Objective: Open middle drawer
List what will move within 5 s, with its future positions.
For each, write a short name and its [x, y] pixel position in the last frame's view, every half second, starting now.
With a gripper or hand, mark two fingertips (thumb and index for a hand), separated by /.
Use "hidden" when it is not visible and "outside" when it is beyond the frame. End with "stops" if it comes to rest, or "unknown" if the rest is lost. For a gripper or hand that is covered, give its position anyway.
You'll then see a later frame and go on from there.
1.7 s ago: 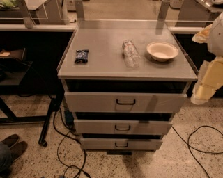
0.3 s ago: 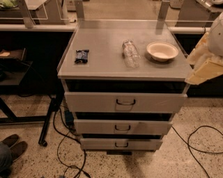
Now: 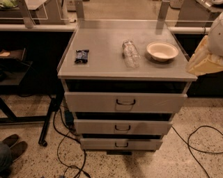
robot gripper: [187, 67]/[187, 70] [188, 69]/[188, 72] [185, 85]/[185, 88] [180, 109]/[180, 112] [177, 118]/[177, 121] [174, 119]/[175, 123] [172, 121]/[173, 124] [174, 115]/[173, 131] [178, 103]/[174, 144] [178, 101]/[174, 154] [171, 114]/[169, 166]

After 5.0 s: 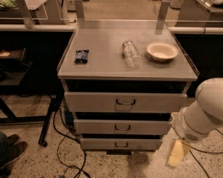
robot gripper: [171, 114]/[169, 166] [168, 118]/[166, 167] [163, 123]/[160, 168] [159, 126]/[155, 169] [156, 126]/[153, 168] [153, 124]/[148, 163] [151, 124]/[146, 161] [150, 123]/[144, 160] [147, 122]/[141, 157] [146, 120]/[139, 154] [144, 118]/[138, 151]
human hand: outside outside outside outside outside outside outside [3, 127]/[1, 134] [5, 124]/[3, 132] [10, 121]/[8, 131] [14, 121]/[12, 131]

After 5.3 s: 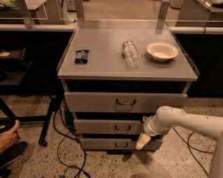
gray drawer with black handle: [123, 126] [123, 126] [123, 127] [123, 128] [123, 130] [123, 131] stops
robot gripper: [144, 117]/[138, 148] [143, 118]/[137, 149] [143, 119]/[137, 151] [143, 122]/[138, 155] [145, 126]/[140, 159] [147, 129]/[142, 164] [148, 126]/[143, 162] [145, 124]/[140, 159] [140, 125]/[136, 159] [138, 125]/[134, 158] [137, 125]/[133, 158]
human hand: [17, 121]/[15, 131] [18, 122]/[16, 132] outside outside outside outside outside outside [2, 113]/[1, 122] [5, 126]/[3, 135] outside

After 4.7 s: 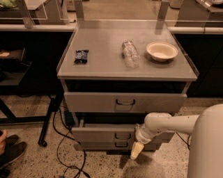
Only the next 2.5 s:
gray drawer with black handle: [123, 131] [123, 132] [123, 132] [123, 134] [123, 138] [123, 141]
robot gripper: [137, 124]/[133, 158] [137, 125]/[133, 159] [138, 126]/[134, 160] [141, 130]/[137, 164] [148, 140]/[147, 171] [156, 149]/[157, 177]

